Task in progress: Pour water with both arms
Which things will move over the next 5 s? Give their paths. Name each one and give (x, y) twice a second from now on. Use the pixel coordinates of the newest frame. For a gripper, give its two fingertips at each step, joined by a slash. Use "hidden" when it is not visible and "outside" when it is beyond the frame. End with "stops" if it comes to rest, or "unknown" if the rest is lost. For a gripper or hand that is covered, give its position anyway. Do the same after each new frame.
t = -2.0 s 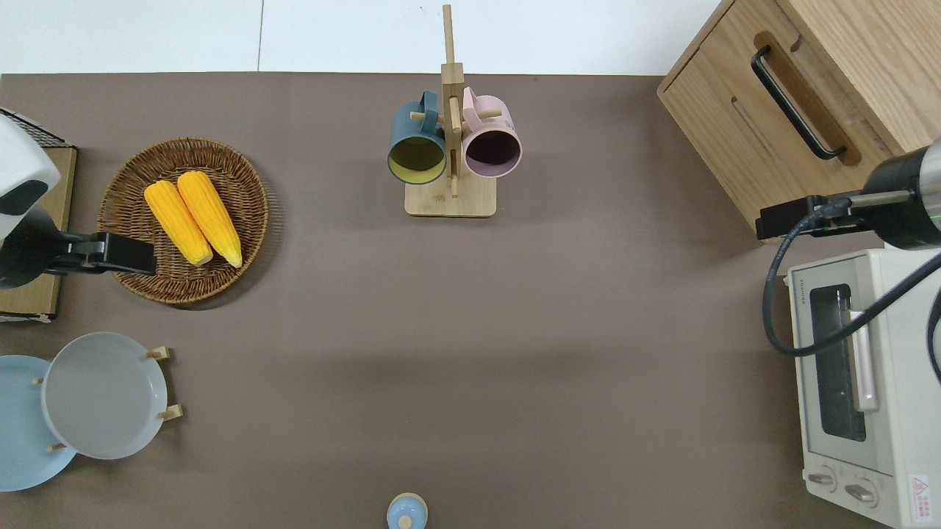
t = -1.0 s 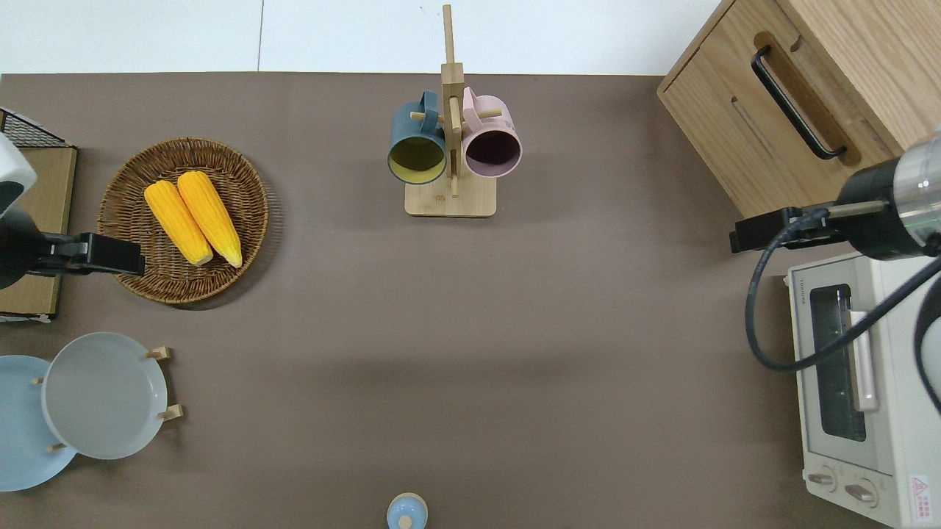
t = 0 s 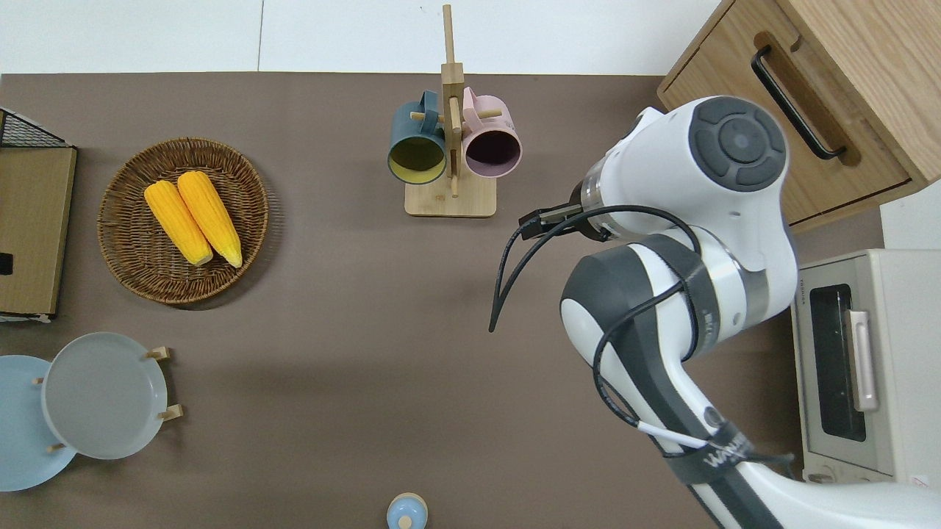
pink mug: (491, 138) (491, 138) (491, 138) (491, 138) (490, 137) (487, 136) (488, 133) (494, 127) (501, 121) (508, 115) (531, 97)
right gripper: (520, 219)/(525, 235) (494, 190)/(504, 208) (497, 166)/(511, 186) (498, 158)/(513, 179) (493, 155)/(507, 175) (484, 149)/(495, 169) (490, 147)/(498, 163) (497, 143)/(506, 157) (503, 138)/(512, 151) (510, 133)/(519, 146) (534, 115)/(543, 128)

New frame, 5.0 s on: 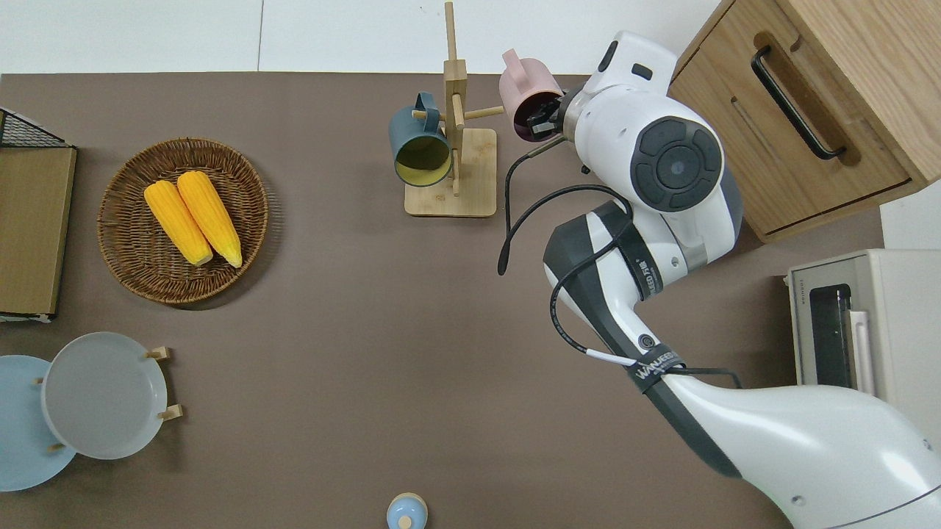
pink mug: (531, 97) (568, 85) (581, 140) (592, 200) (541, 259) (457, 300) (406, 310) (375, 310) (357, 311) (346, 311) (345, 309)
clear glass cup: hidden hidden hidden hidden hidden (79, 285) (147, 317) (184, 332) (197, 336) (211, 340) (225, 344)
left gripper: outside outside outside outside outside (53, 296)/(69, 261) (124, 330)/(142, 296) (163, 346)/(183, 312) (177, 350)/(198, 318) (192, 354)/(213, 322) (207, 358)/(229, 325)
right gripper: (534, 115)/(543, 128) (572, 104)/(581, 117) (581, 150)/(591, 160) (588, 200)/(598, 206) (537, 250)/(548, 251) (455, 286)/(467, 284) (404, 296)/(416, 292) (374, 299)/(386, 294) (355, 302)/(367, 297) (343, 300)/(355, 293) (337, 291)/(349, 281)

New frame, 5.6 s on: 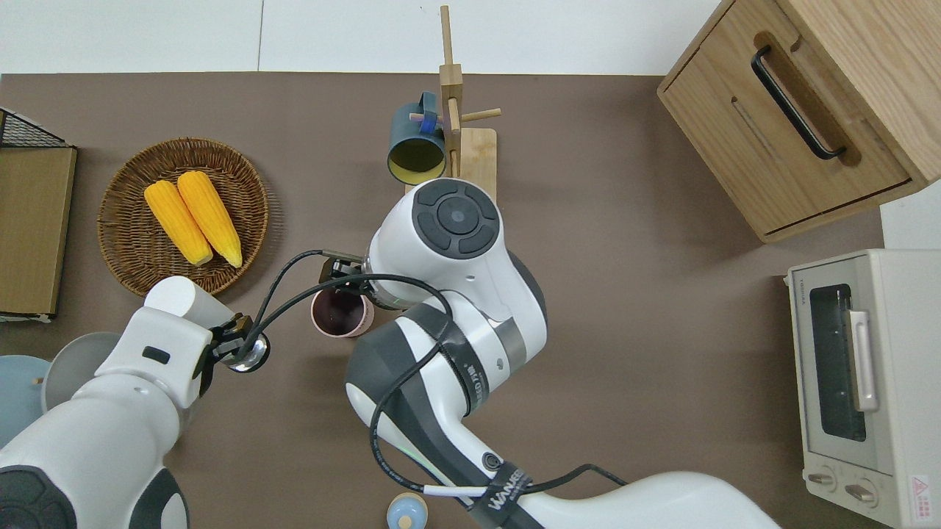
clear glass cup: (243, 350) (292, 362) (314, 372) (329, 382) (345, 391) (347, 400) (343, 402) (336, 397) (332, 395) stops
left gripper: (225, 361)/(249, 329) (273, 370)/(304, 345) (294, 376)/(329, 357) (309, 382)/(346, 368) (324, 387)/(364, 379) (326, 391)/(368, 384) (323, 386)/(368, 380) (315, 376)/(362, 368) (312, 372)/(359, 364) (311, 376)/(359, 369) (309, 379)/(357, 372)
right gripper: (329, 281)/(343, 266) (430, 241)/(438, 254) (496, 232)/(502, 250) (553, 231)/(558, 249) (610, 229)/(614, 247) (642, 228)/(645, 245) (653, 224)/(656, 242) (671, 219)/(674, 237) (692, 214)/(695, 231) (701, 206)/(704, 224) (711, 194)/(713, 212)

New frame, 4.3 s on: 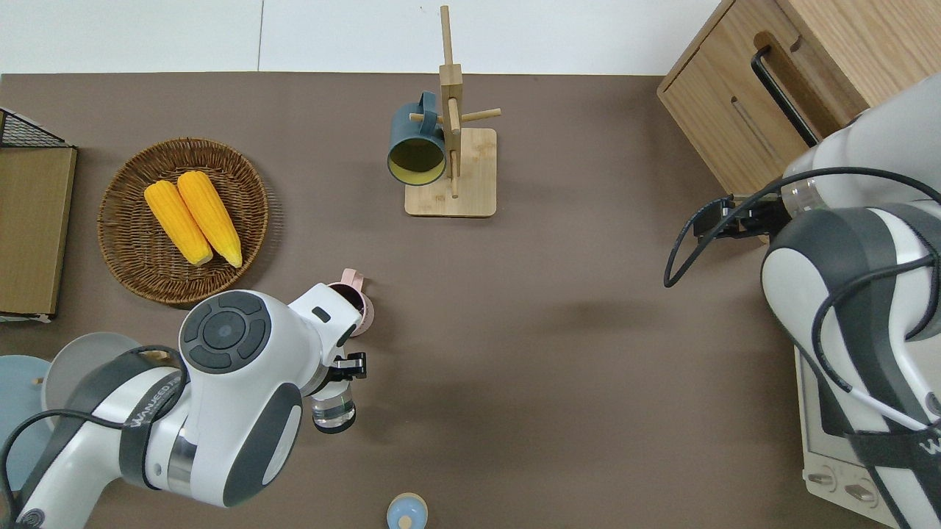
clear glass cup: (332, 398) (330, 399) (327, 399) (325, 400) (324, 400) (278, 369) (198, 323) (101, 273) (49, 245) hidden hidden
left gripper: (312, 375)/(360, 367) (310, 378)/(358, 370) (308, 381)/(355, 373) (306, 384)/(353, 376) (304, 385)/(352, 376) (256, 367)/(297, 344) (174, 328)/(204, 295) (74, 279)/(96, 241) (19, 251)/(41, 212) outside outside
right gripper: (697, 212)/(700, 229) (706, 200)/(709, 218) (716, 188)/(718, 206) (725, 176)/(726, 195) stops

